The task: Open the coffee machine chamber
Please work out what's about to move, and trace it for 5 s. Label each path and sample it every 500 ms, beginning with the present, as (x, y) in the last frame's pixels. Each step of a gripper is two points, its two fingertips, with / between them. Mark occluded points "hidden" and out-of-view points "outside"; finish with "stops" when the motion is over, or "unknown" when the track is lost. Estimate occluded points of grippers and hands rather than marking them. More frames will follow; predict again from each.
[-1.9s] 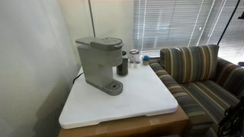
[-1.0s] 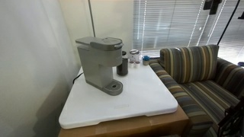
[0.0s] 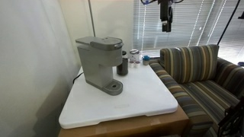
gripper: (168, 33)/(165, 33) (153, 36)/(148, 37) (146, 40)/(139, 40) (142, 43)/(134, 45) (138, 50)/(131, 53) (131, 53)/(128, 54) (125, 52)/(125, 52) (124, 52)/(124, 52) (123, 51)/(123, 51) (122, 44)/(122, 44) (122, 39)/(122, 39)

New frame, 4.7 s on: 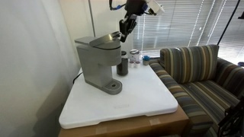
gripper: (122, 42)/(122, 42) (121, 39)/(121, 39) (119, 37)/(119, 37) (117, 32)/(117, 32) (116, 23)/(116, 23) (123, 24)/(123, 24) (133, 37)/(133, 37) (125, 39)/(125, 39) (117, 42)/(117, 42) (113, 42)/(113, 42) (111, 42)/(111, 42)

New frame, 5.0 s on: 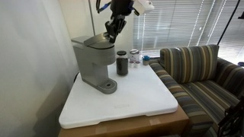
gray coffee machine: (95, 61) (95, 61) (95, 60) (95, 59) (95, 58) (94, 57) (94, 56) (94, 55) (93, 54) stops
gripper: (111, 42)/(111, 42) (111, 39)/(111, 39) (112, 34)/(112, 34) (112, 29)/(112, 29) (111, 25)/(110, 25) (108, 21)/(107, 21) (104, 19)/(104, 19) (102, 17)/(102, 17) (100, 16)/(99, 16) (96, 15)/(96, 15) (95, 15)/(95, 15)

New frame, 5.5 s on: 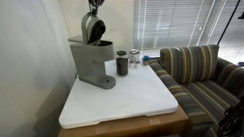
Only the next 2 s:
gripper: (95, 15)/(95, 15) (97, 15)/(97, 15) (104, 19)/(104, 19) (115, 23)/(114, 23) (128, 18)/(124, 19)

